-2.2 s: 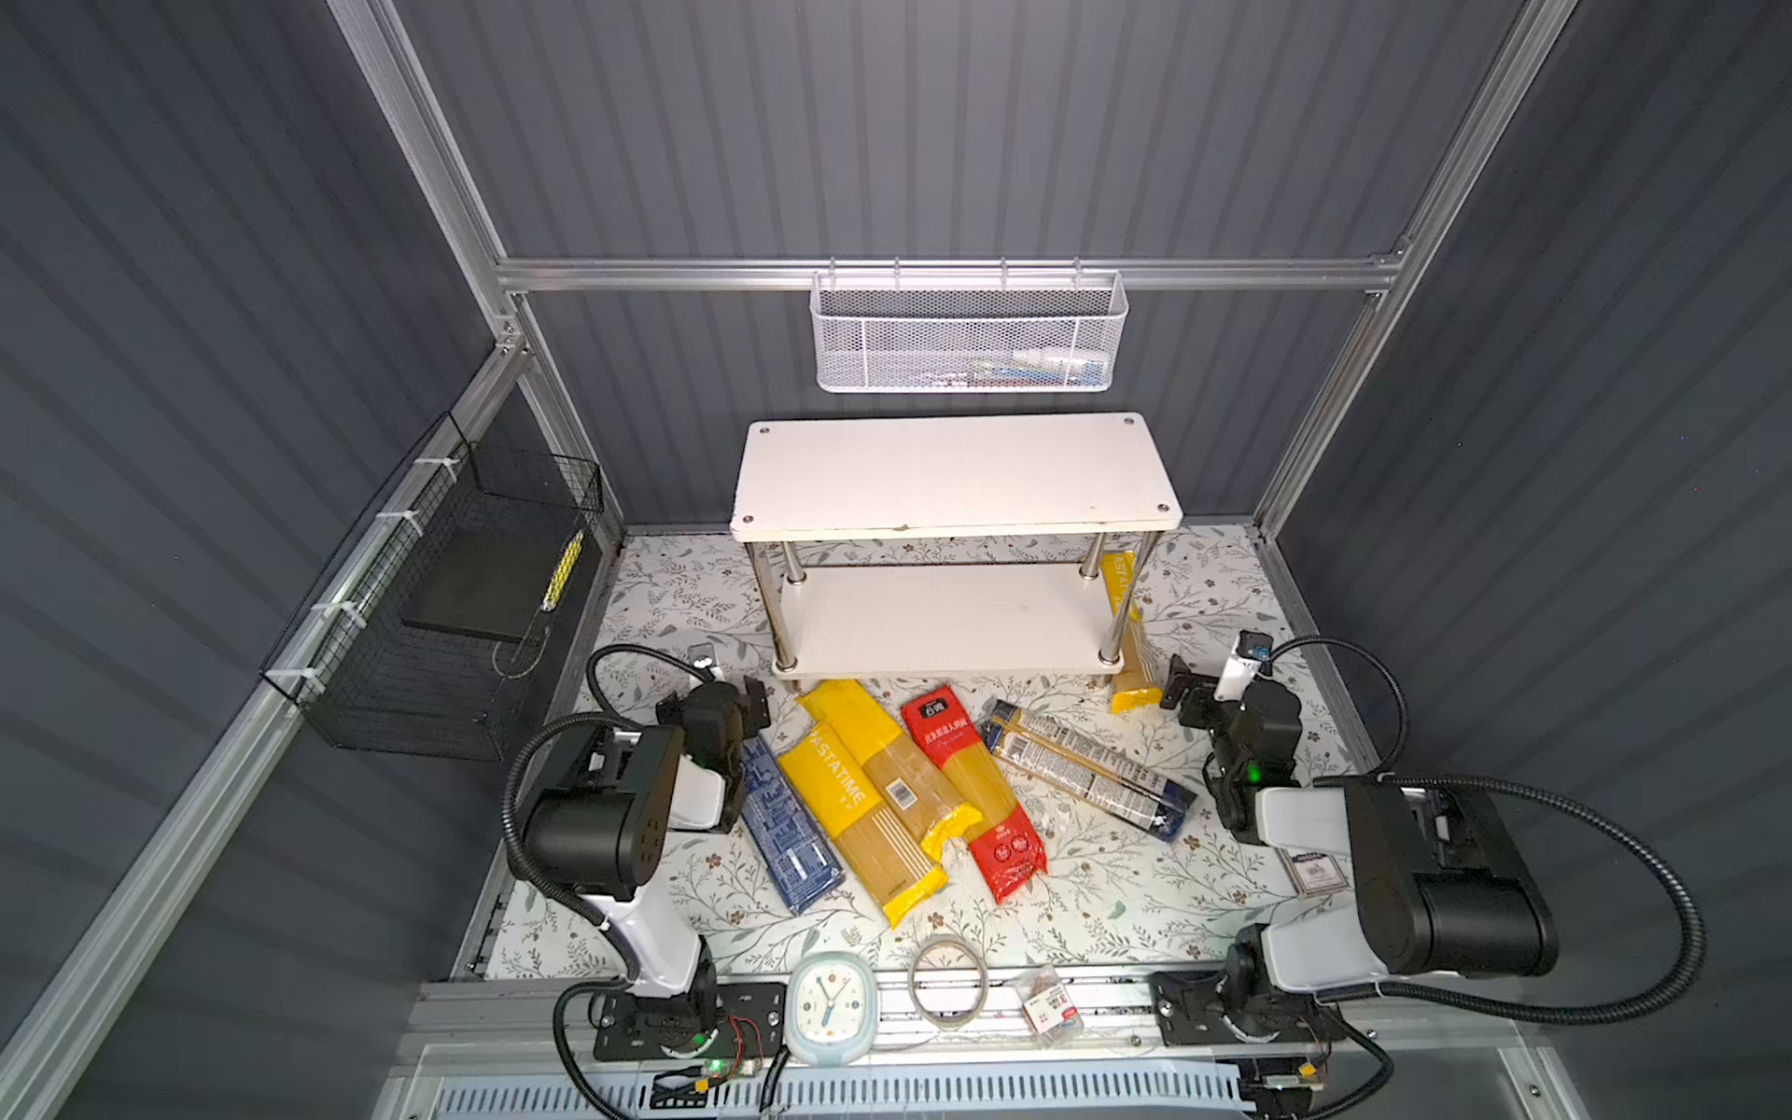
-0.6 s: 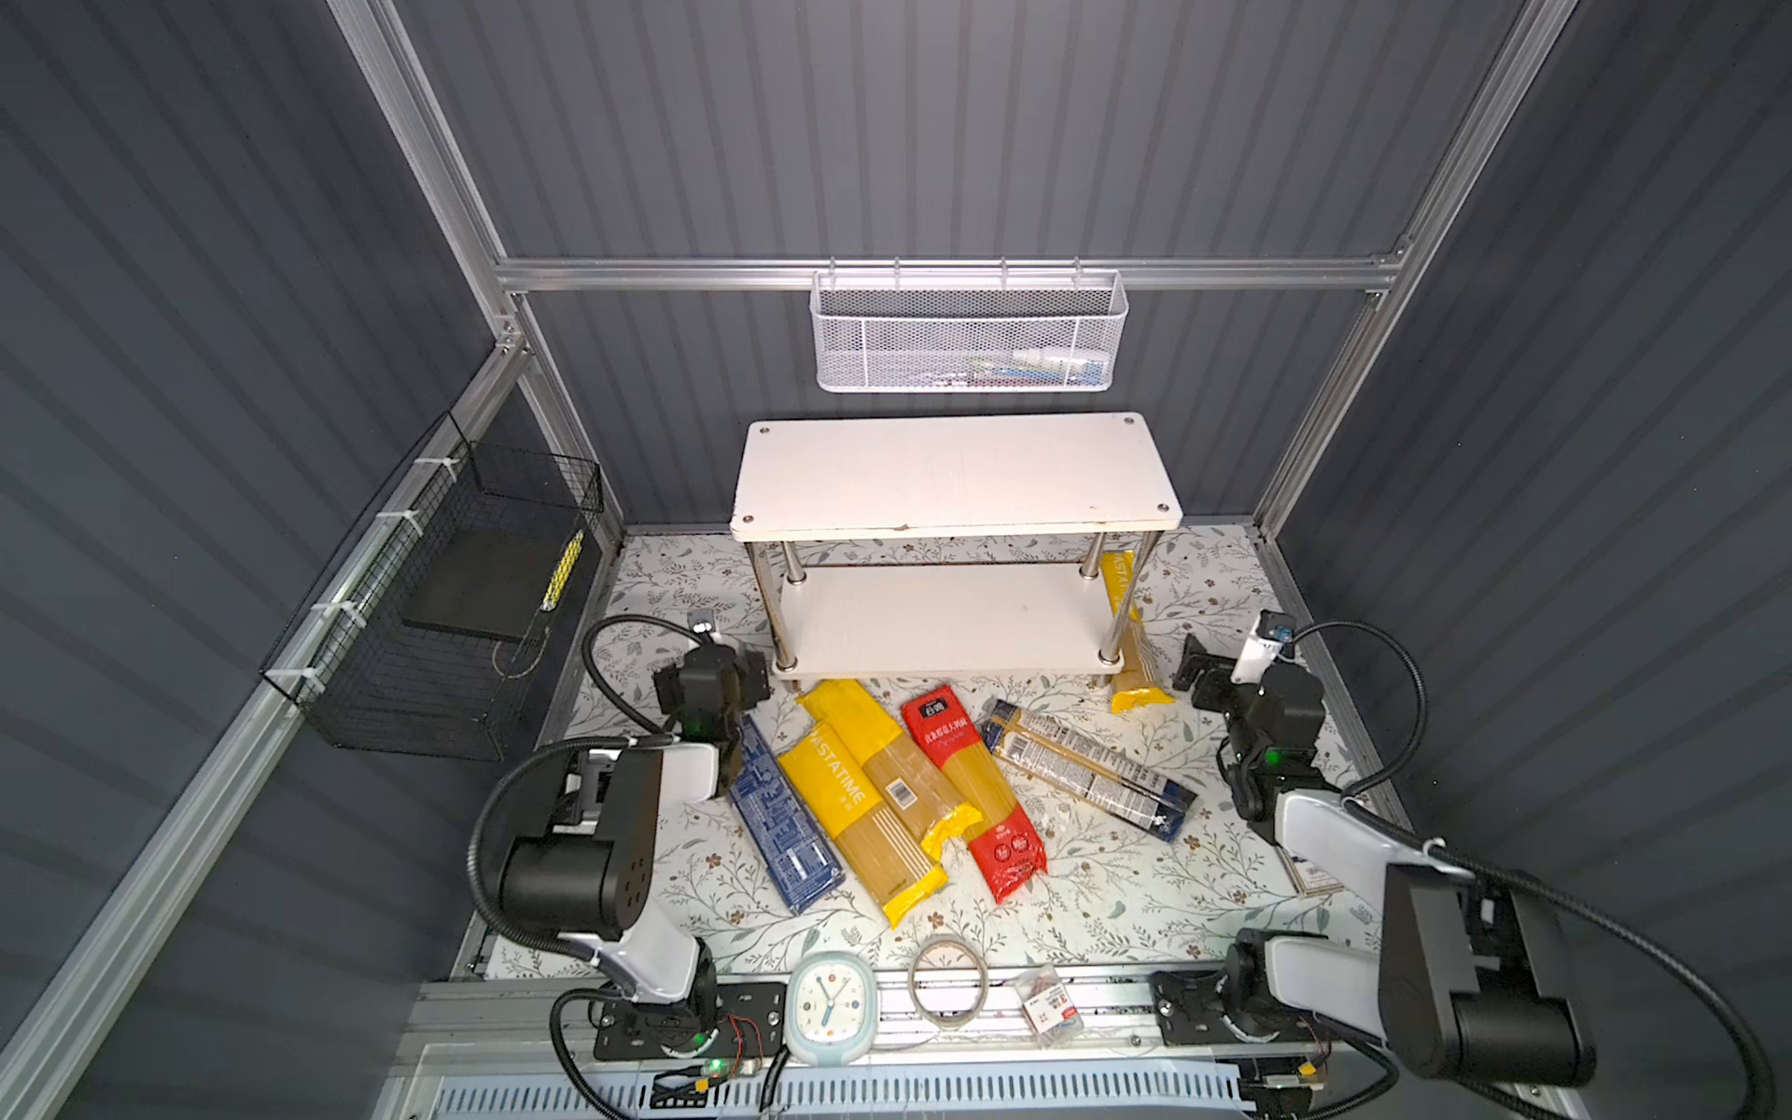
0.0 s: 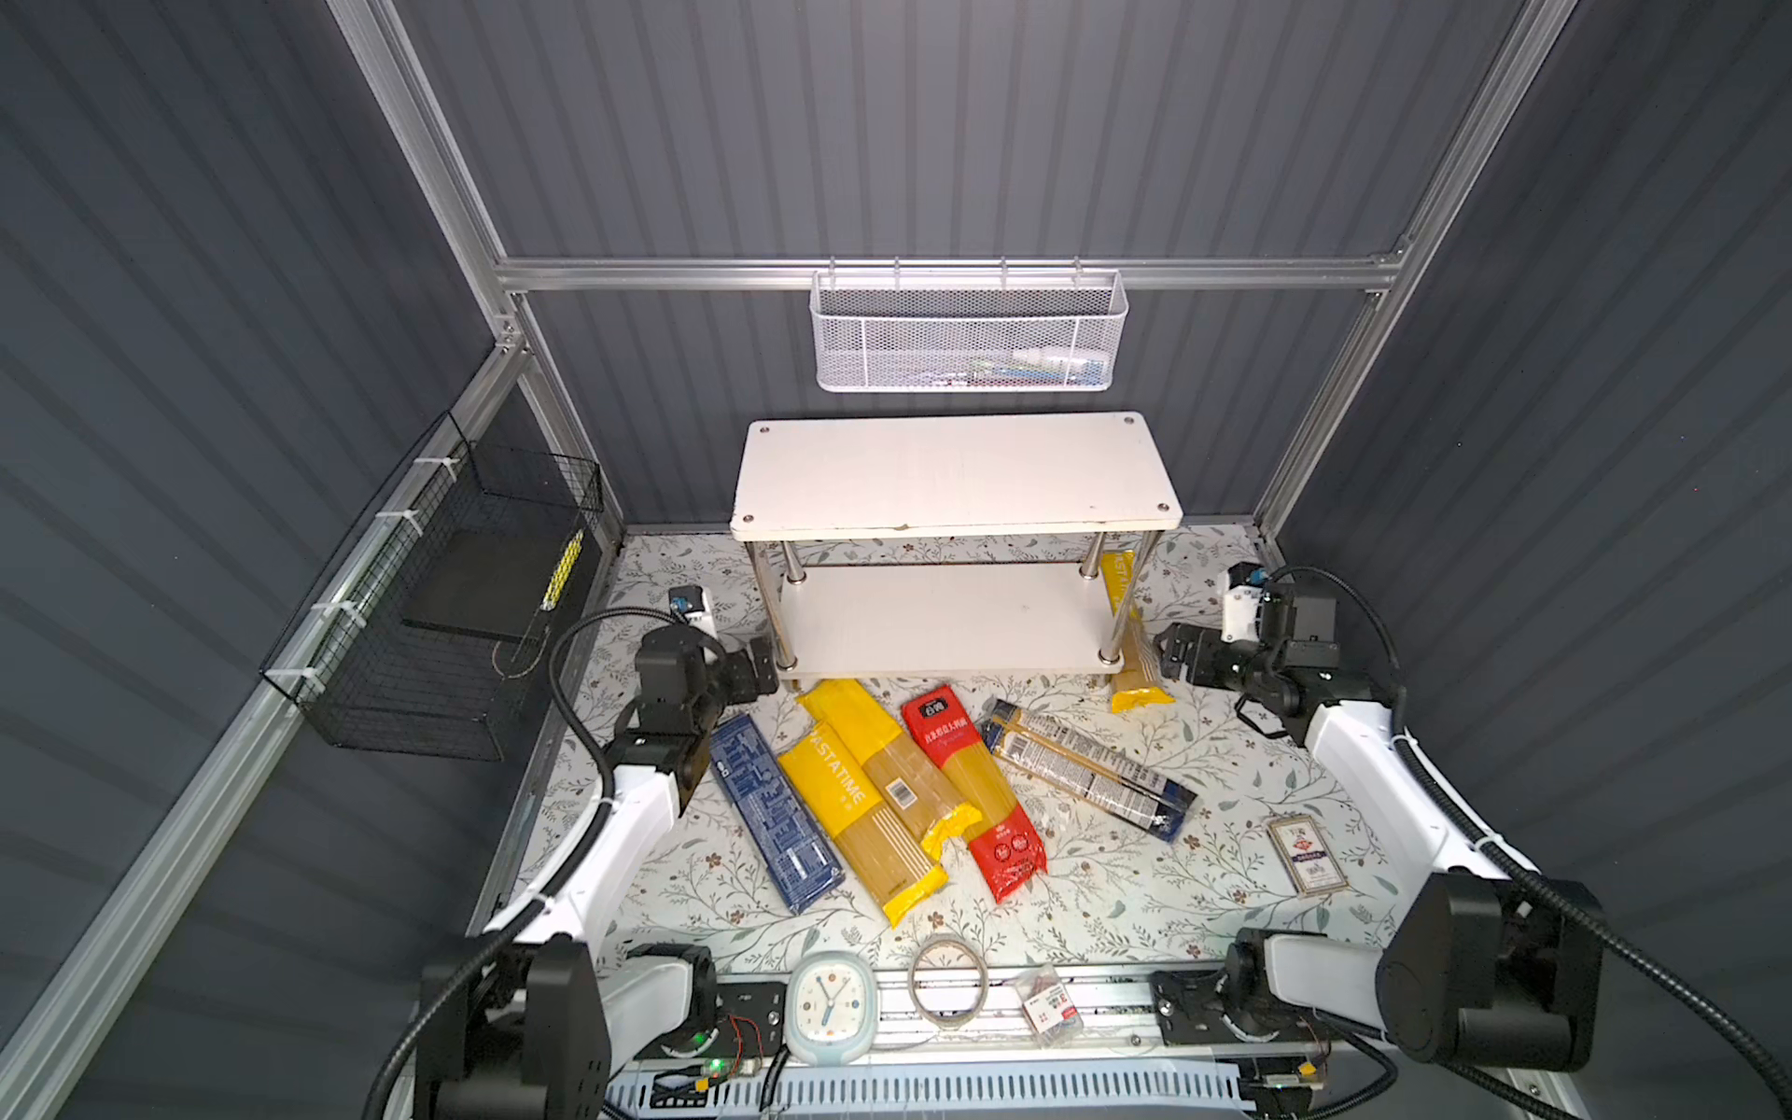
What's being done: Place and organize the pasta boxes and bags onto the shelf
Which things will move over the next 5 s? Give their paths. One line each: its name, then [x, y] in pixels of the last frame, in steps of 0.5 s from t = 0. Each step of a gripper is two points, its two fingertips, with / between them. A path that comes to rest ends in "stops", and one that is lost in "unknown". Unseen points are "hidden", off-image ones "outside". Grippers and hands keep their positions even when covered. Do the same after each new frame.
yellow spaghetti bag: [1128, 630] [1128, 630] [1128, 630] [1128, 630] [1128, 630] [1138, 636] [1161, 650] [1184, 664] [1193, 682] [1176, 709] [1168, 722]
robot's right gripper: [1155, 643]/[1217, 653] [1140, 676]/[1191, 691] [1132, 666]/[1175, 679] [1124, 673]/[1167, 687] [1125, 680]/[1159, 692] [1138, 682]/[1151, 687] [1156, 697]/[1165, 699] [1207, 688]/[1215, 690] [1239, 655]/[1247, 657] [1203, 738]/[1212, 742] [1153, 757]/[1200, 778]

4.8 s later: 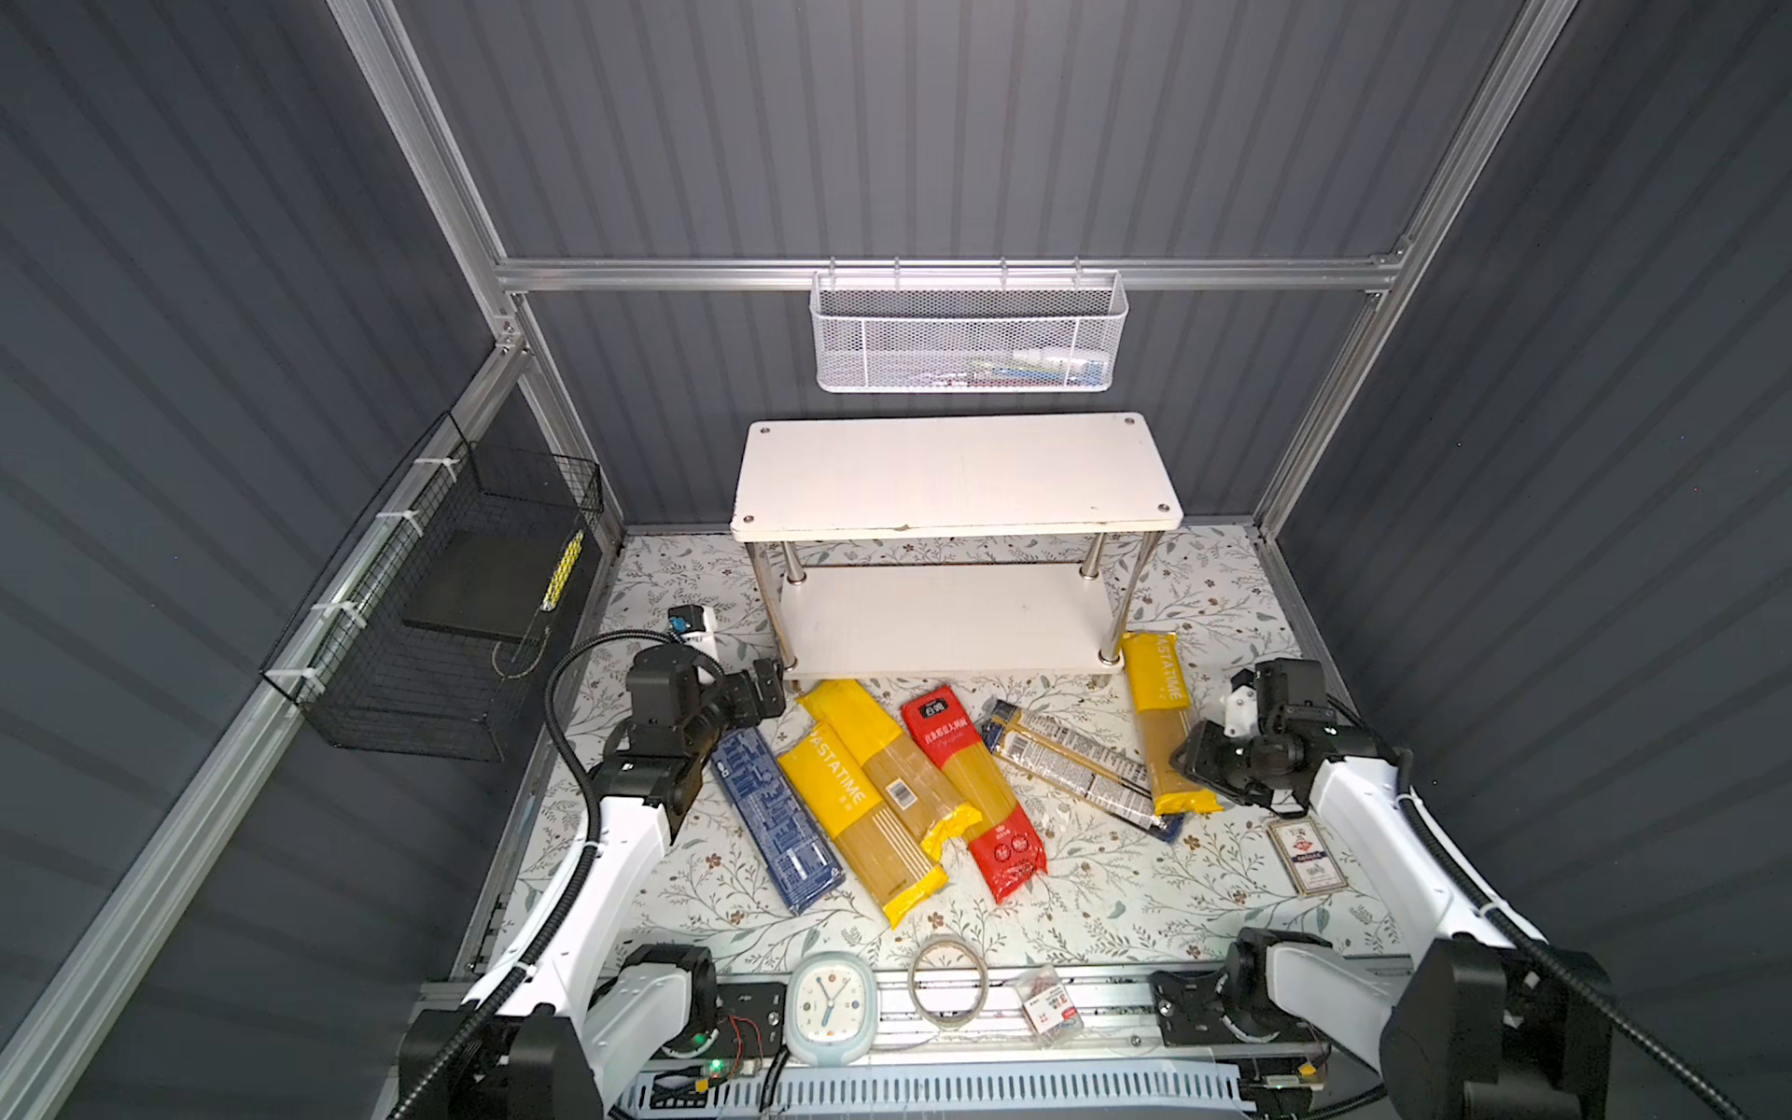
yellow spaghetti bag: [1168, 722] [1168, 722] [1168, 722] [1168, 722] [1172, 720] [1182, 720] [1218, 684] [1256, 621] [1260, 563] [1212, 490] [1168, 484]
robot's right gripper: [1171, 761]/[1198, 775] [1143, 711]/[1211, 728] [1136, 726]/[1203, 736] [1133, 734]/[1198, 741] [1147, 734]/[1187, 738] [1164, 732]/[1184, 735] [1202, 698]/[1221, 701] [1235, 630]/[1257, 634] [1233, 580]/[1253, 583] [1186, 512]/[1205, 513] [1142, 506]/[1160, 508]

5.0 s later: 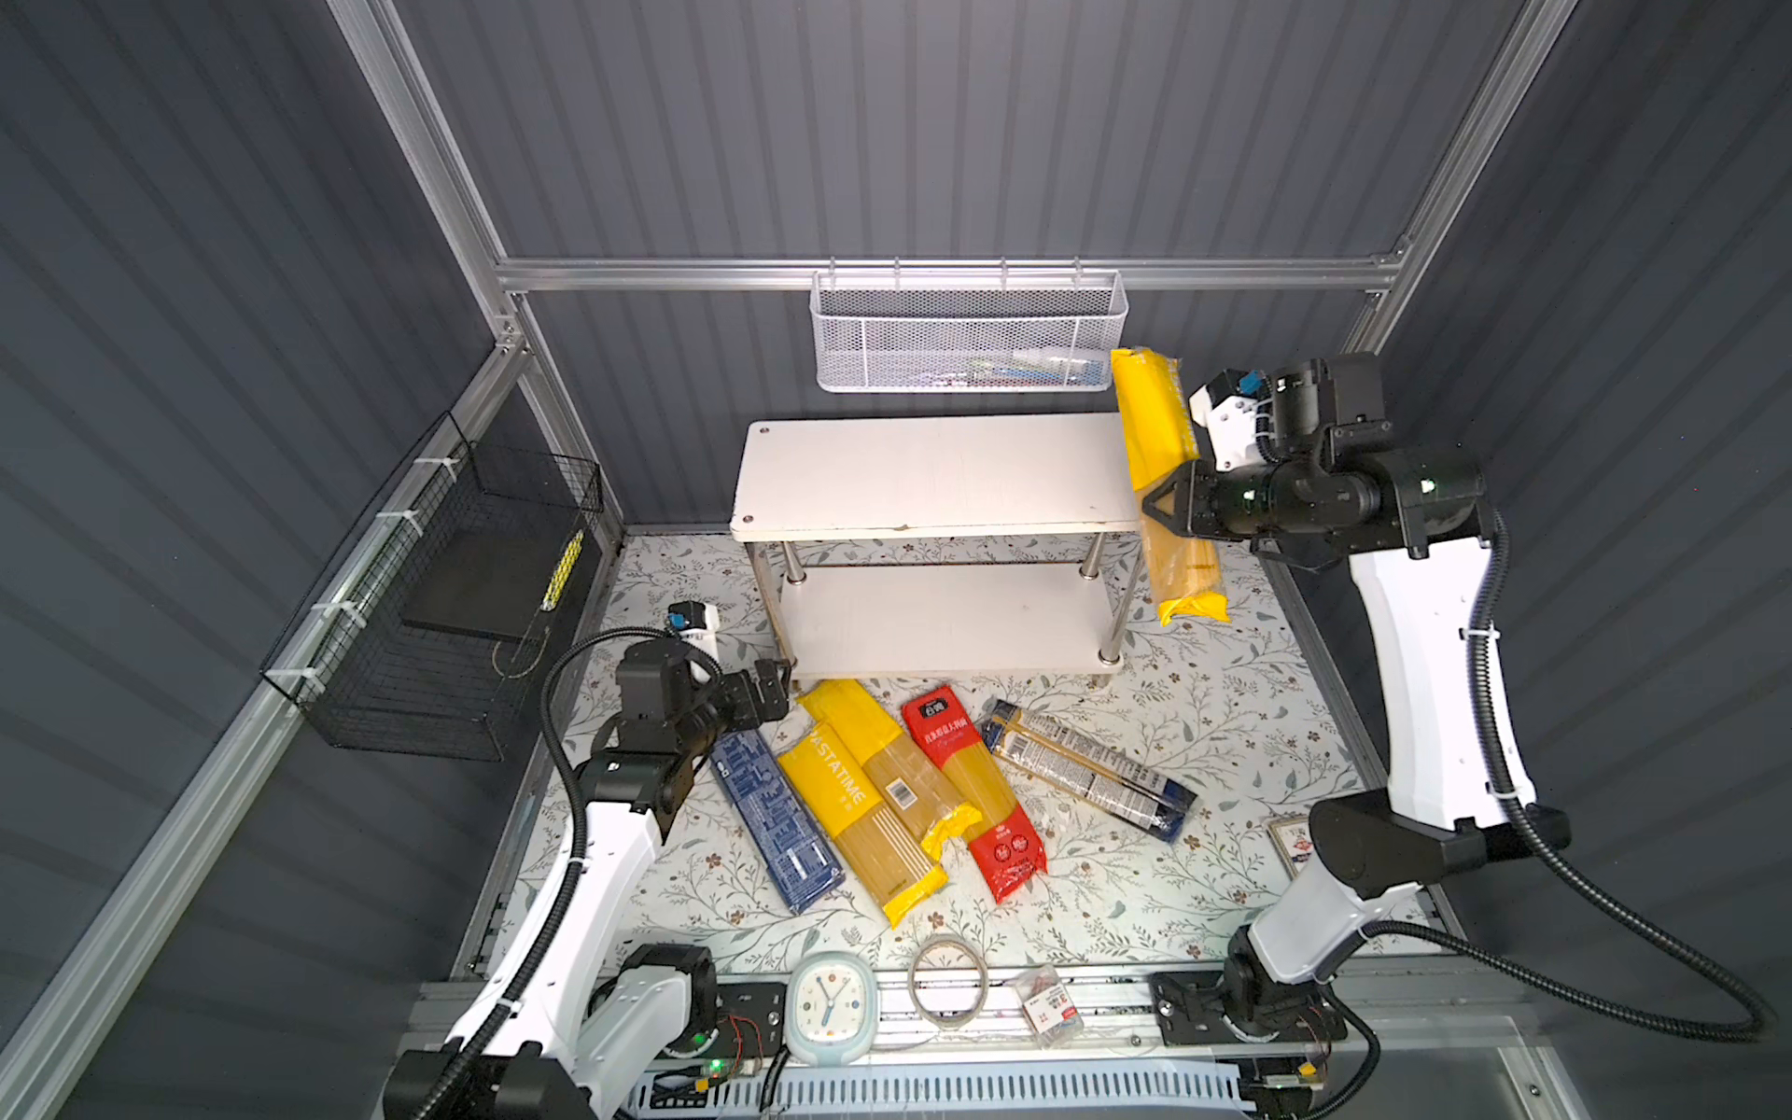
yellow spaghetti bag: [1168, 484] [1127, 482] [1108, 469] [1103, 477] stops
robot's right gripper: [1142, 506]/[1160, 508] [1097, 499]/[1111, 503] [1086, 477]/[1105, 485] [1088, 468]/[1117, 481] [1096, 436]/[1151, 455] [1125, 477]/[1182, 486] [1148, 662]/[1204, 654] [1091, 735]/[1150, 738] [1063, 771]/[1125, 761] [1052, 785]/[1105, 745] [1046, 784]/[1094, 738]

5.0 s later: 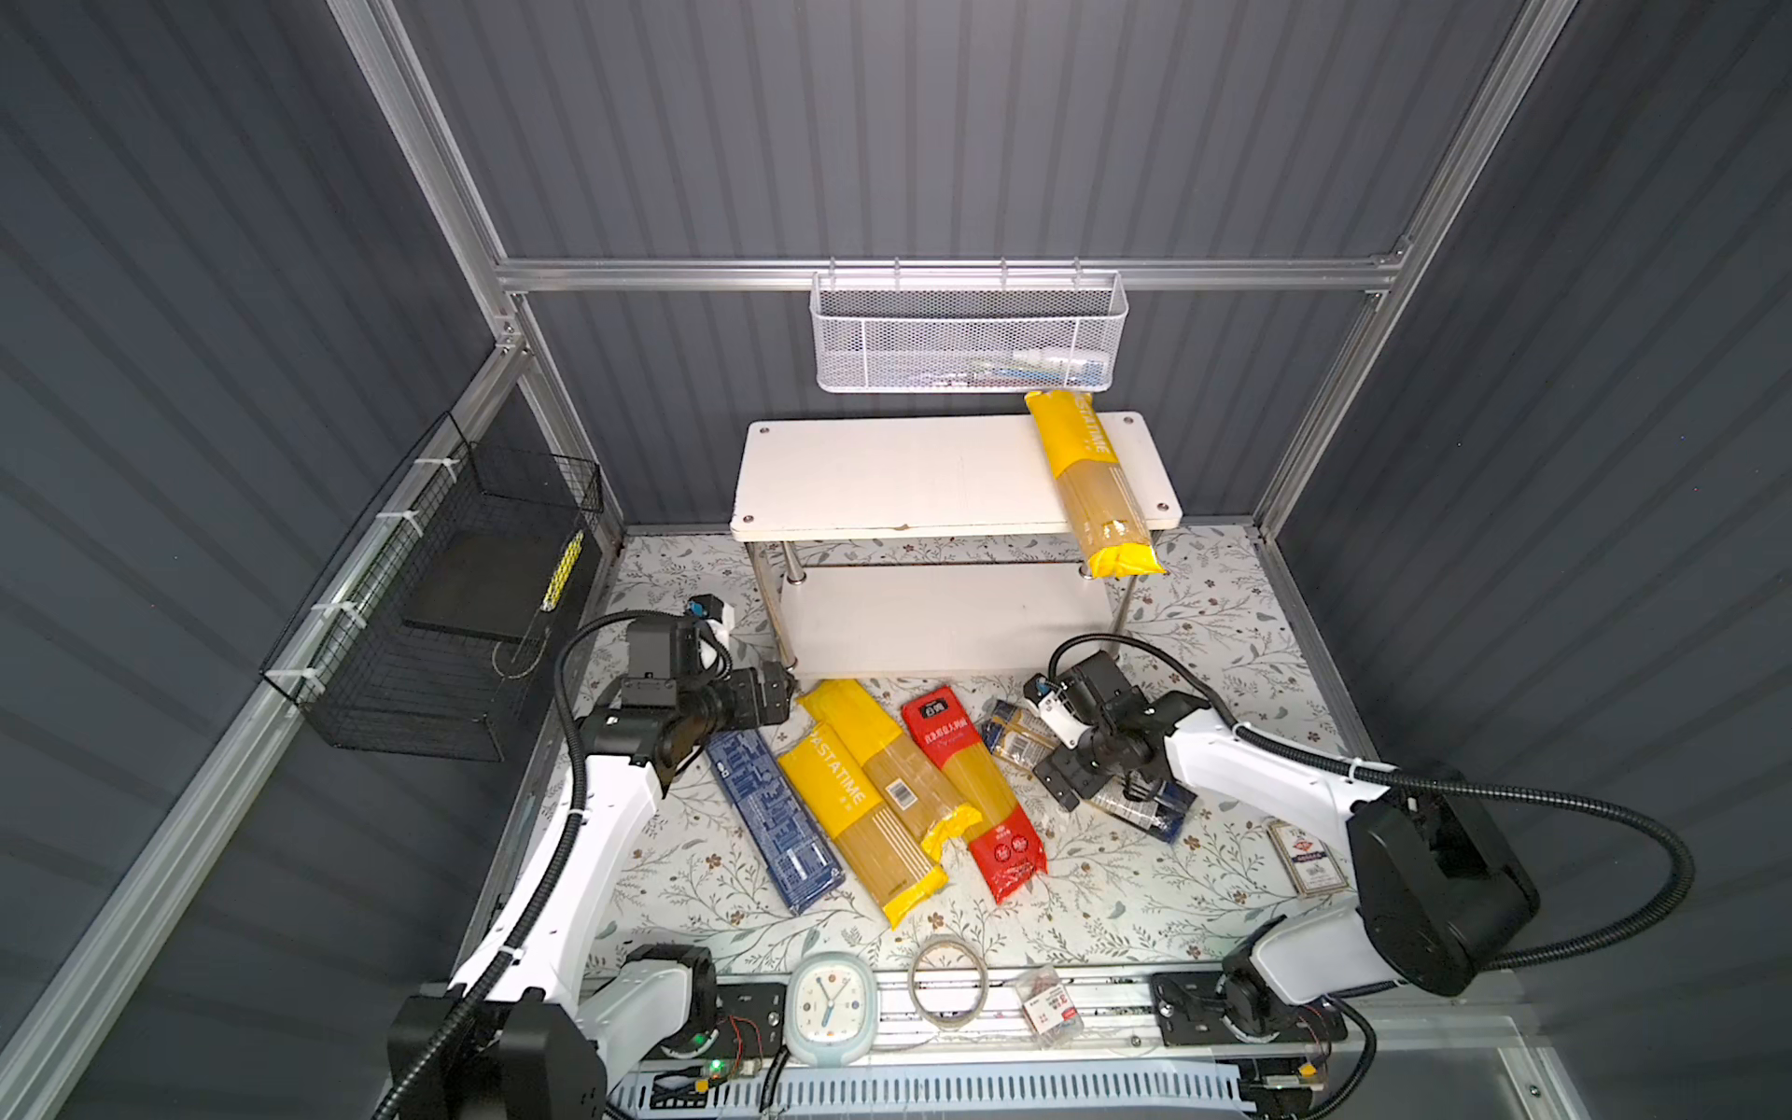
robot's right gripper: [1046, 784]/[1094, 738] [1056, 787]/[1101, 743] [1056, 789]/[1100, 746] [1053, 782]/[1092, 744] [1055, 785]/[1096, 747] [1061, 786]/[1097, 752] [1068, 791]/[1101, 765] [1049, 801]/[1102, 768] [1054, 801]/[1105, 766] [1064, 795]/[1098, 773] [1074, 784]/[1085, 778]

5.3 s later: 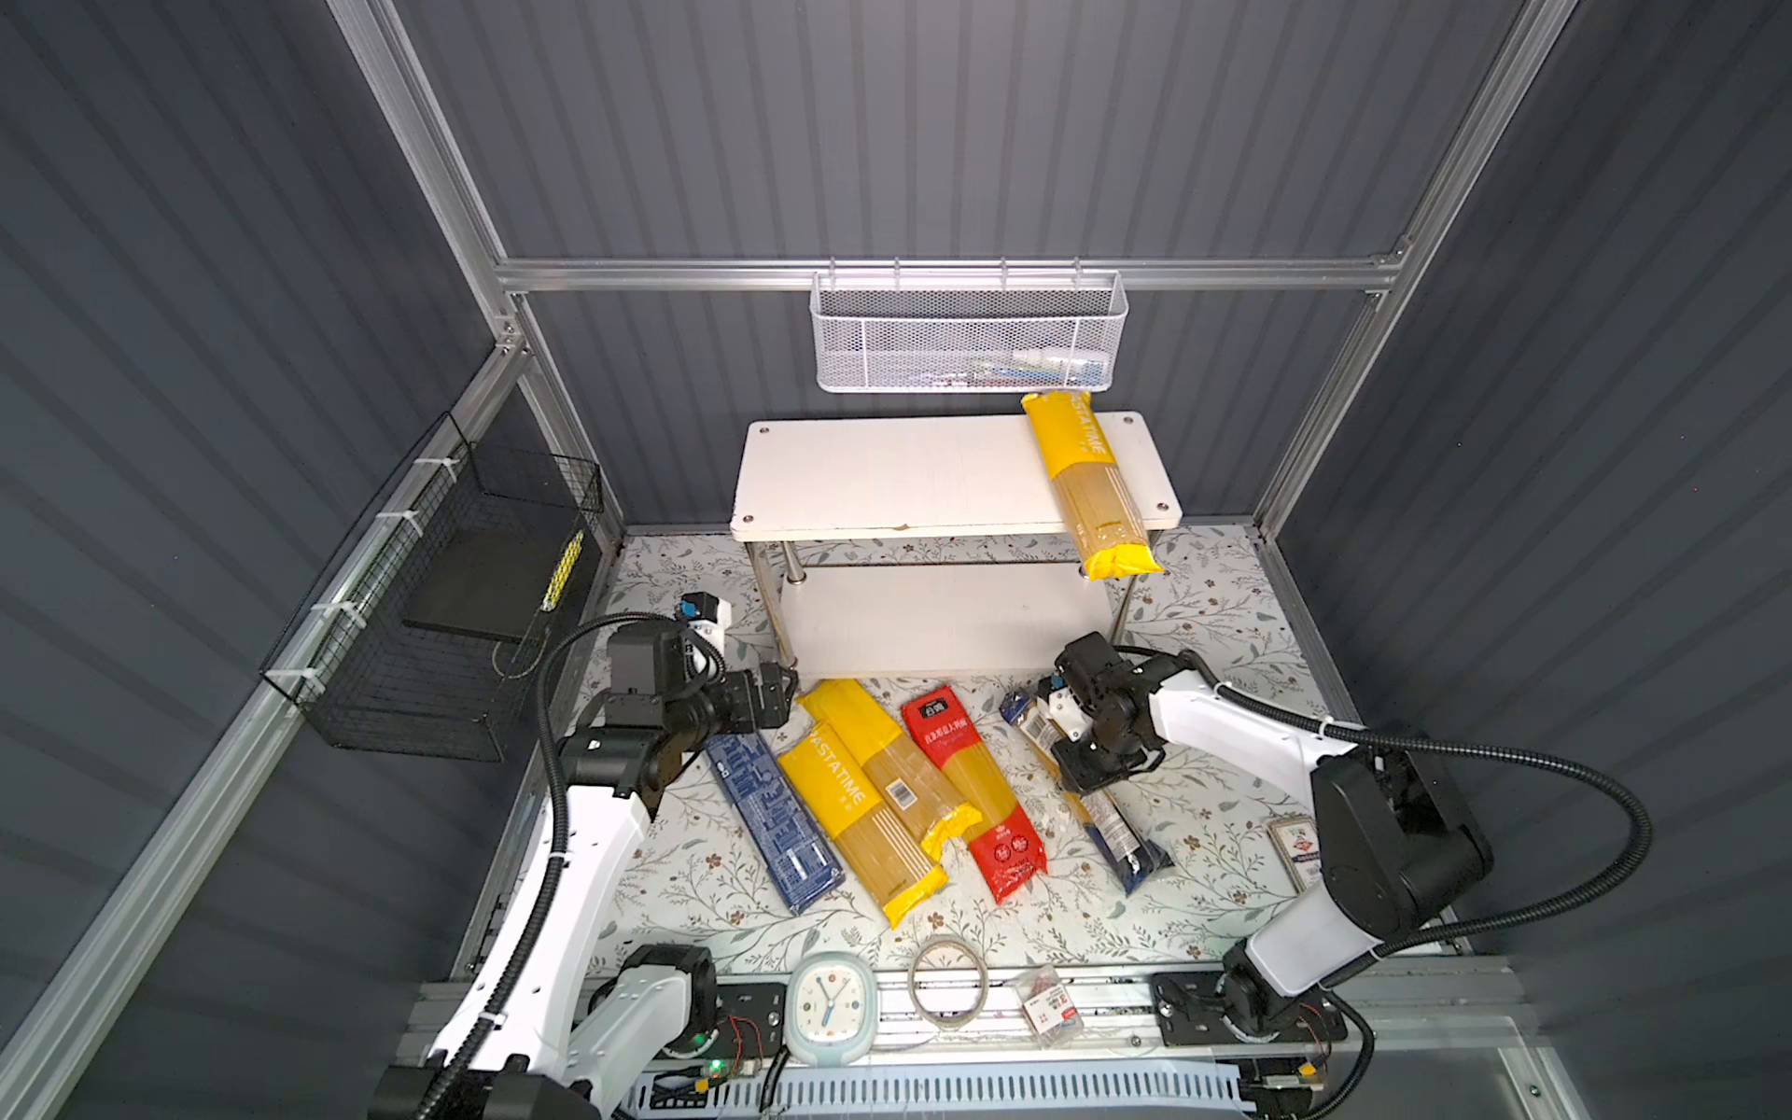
clear and blue spaghetti bag: [1084, 787] [1059, 780] [1034, 795] [1018, 730] [1007, 638] [1009, 532] [1005, 493] [1002, 472] [995, 482] [988, 496] [988, 496]
robot's left gripper: [727, 681]/[795, 677] [724, 682]/[793, 677] [724, 682]/[793, 678] [724, 682]/[793, 678] [725, 682]/[794, 678] [724, 682]/[794, 677] [766, 651]/[822, 648] [864, 644]/[911, 655] [935, 601]/[983, 619] [918, 598]/[973, 619] [877, 507]/[948, 530]
robot's right gripper: [1067, 787]/[1078, 782] [1042, 771]/[1053, 768] [1024, 792]/[1033, 790] [998, 728]/[1007, 725] [985, 631]/[994, 629] [991, 532]/[1003, 532] [984, 494]/[996, 495] [987, 454]/[1000, 458] [986, 439]/[1007, 446] [984, 445]/[1022, 454] [974, 500]/[1034, 494]

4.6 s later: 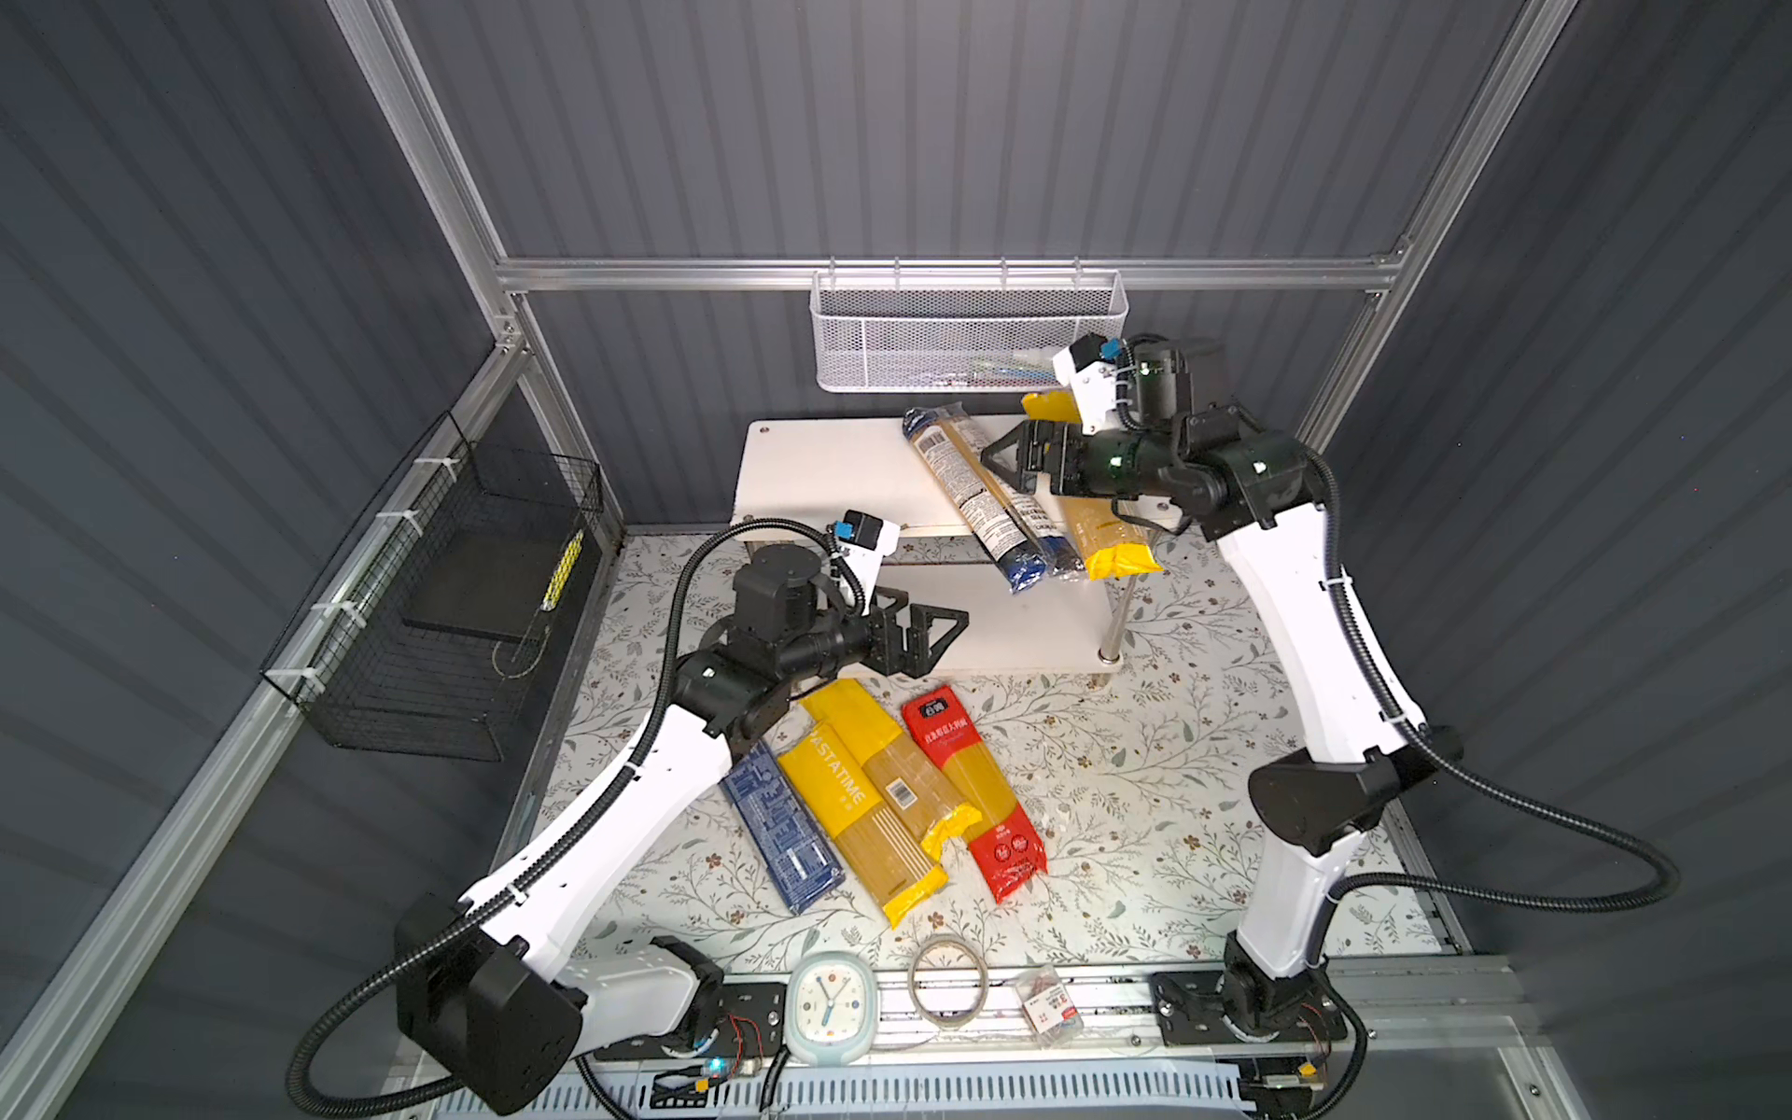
robot's left gripper: [910, 598]/[967, 619] [871, 489]/[946, 510] [881, 496]/[953, 511] [894, 471]/[962, 481] [867, 470]/[940, 481] [761, 537]/[846, 546] [741, 624]/[823, 630] [741, 662]/[821, 664] [740, 679]/[819, 680] stops
robot's right gripper: [980, 460]/[1035, 465] [979, 516]/[1040, 509] [966, 542]/[1031, 527] [946, 556]/[1002, 540] [947, 545]/[994, 515] [1018, 648]/[1054, 591] [1034, 742]/[1080, 692] [995, 777]/[1041, 747] [980, 821]/[1036, 788] [987, 860]/[1042, 821] [971, 867]/[1025, 828]

